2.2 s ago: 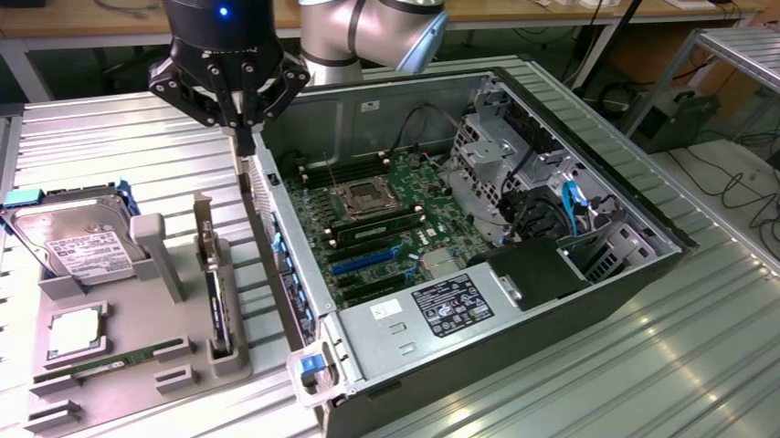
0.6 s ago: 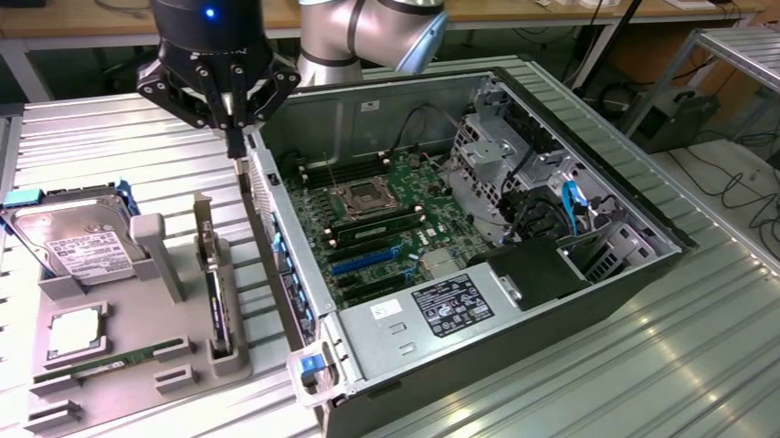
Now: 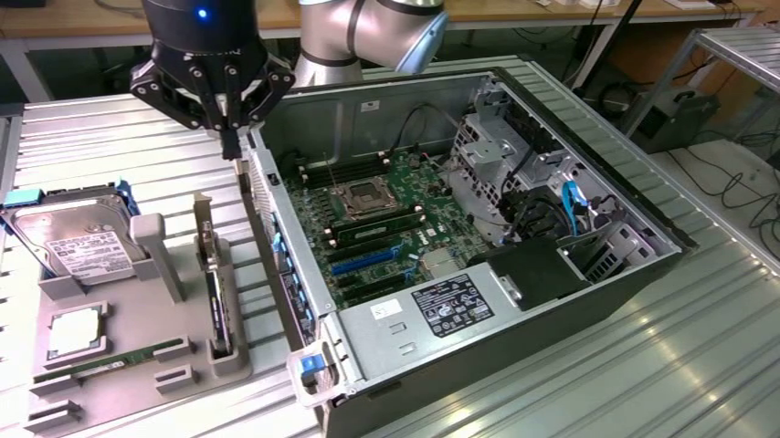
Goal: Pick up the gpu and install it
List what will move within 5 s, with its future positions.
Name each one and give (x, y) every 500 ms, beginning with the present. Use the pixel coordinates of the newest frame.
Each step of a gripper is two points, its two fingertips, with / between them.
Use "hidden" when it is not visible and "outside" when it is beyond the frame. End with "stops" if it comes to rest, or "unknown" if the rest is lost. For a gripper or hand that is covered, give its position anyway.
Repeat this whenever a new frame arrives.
gripper: (235, 150)/(234, 150) (228, 151)/(227, 151) (224, 152)/(223, 152) (220, 153)/(219, 153) (220, 153)/(219, 153) (220, 153)/(219, 154) (220, 155)/(220, 156) (221, 157)/(220, 157) stops

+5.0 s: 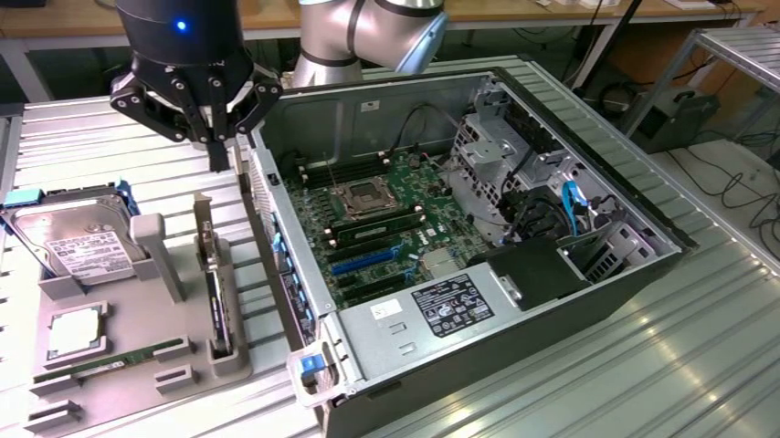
gripper: (222, 162)/(221, 162) (222, 164)/(222, 164) (223, 165)/(222, 166) (225, 171)/(224, 171) (231, 195)/(231, 195) (236, 210)/(235, 210) (236, 210)/(235, 210) (236, 210)/(235, 210) (243, 209)/(228, 211) (254, 206)/(215, 213) (253, 208)/(214, 215)

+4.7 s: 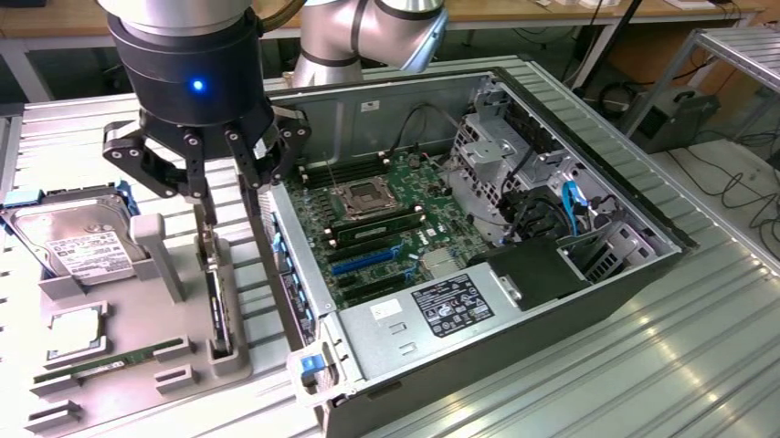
gripper: (254, 206)/(215, 213) (251, 209)/(212, 216) (250, 211)/(211, 218) (249, 213)/(210, 220) (248, 215)/(209, 222) (247, 216)/(208, 223) (245, 217)/(207, 224) (243, 219)/(205, 226) stops

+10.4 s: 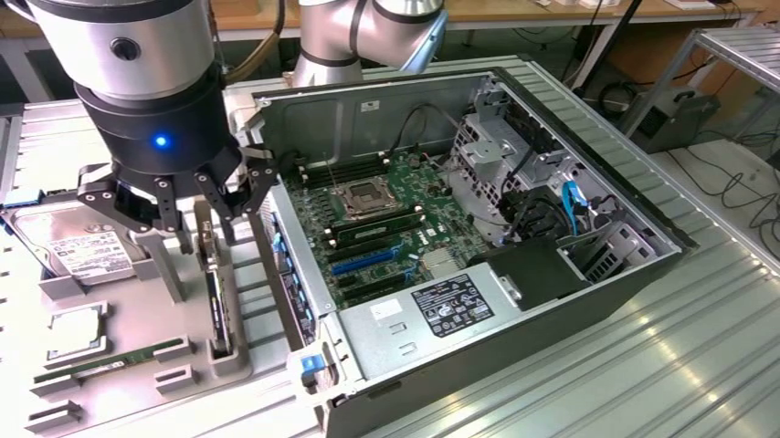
gripper: (229, 235)/(191, 243) (229, 237)/(191, 244) (228, 238)/(190, 245) (227, 239)/(190, 247) (226, 241)/(188, 249) (225, 243)/(187, 250) (224, 244)/(186, 252) stops

